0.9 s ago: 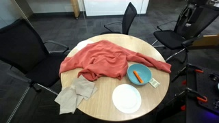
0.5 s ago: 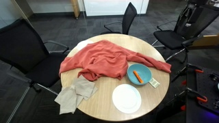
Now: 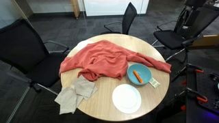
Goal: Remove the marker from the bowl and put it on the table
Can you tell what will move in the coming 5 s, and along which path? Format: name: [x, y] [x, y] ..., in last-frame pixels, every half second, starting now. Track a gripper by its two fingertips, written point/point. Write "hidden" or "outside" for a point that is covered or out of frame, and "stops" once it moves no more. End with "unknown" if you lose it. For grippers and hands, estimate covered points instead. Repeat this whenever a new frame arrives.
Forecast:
orange marker: [138, 77] [138, 77] [138, 77] [138, 77] [138, 77] [138, 77] [138, 77] [138, 77] [138, 77] [139, 77] [140, 71]
gripper: [177, 27]/[180, 33] [166, 38]/[166, 45] [158, 49]/[153, 56] [152, 55]/[145, 62] [147, 61]/[139, 66] [145, 65]/[136, 71] [144, 68]/[135, 74] [145, 72]/[137, 78] [143, 73]/[135, 78] [139, 75]/[136, 77] [137, 73]/[136, 74]

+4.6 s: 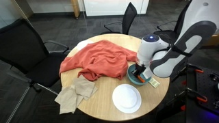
orange marker: [139, 77] [140, 70] [141, 63] [144, 46] [148, 32] [146, 34] [145, 36] [141, 40] [138, 44] [138, 47] [137, 49]
gripper: [138, 75]/[136, 76] [137, 72]/[135, 73] [139, 61]/[137, 62] [143, 44]/[141, 44] [147, 31]/[145, 32] [148, 29]/[147, 30] [145, 34]/[144, 35] [140, 40]/[139, 41] [137, 43]/[136, 44] [137, 46]/[136, 47] [137, 47]/[135, 49]

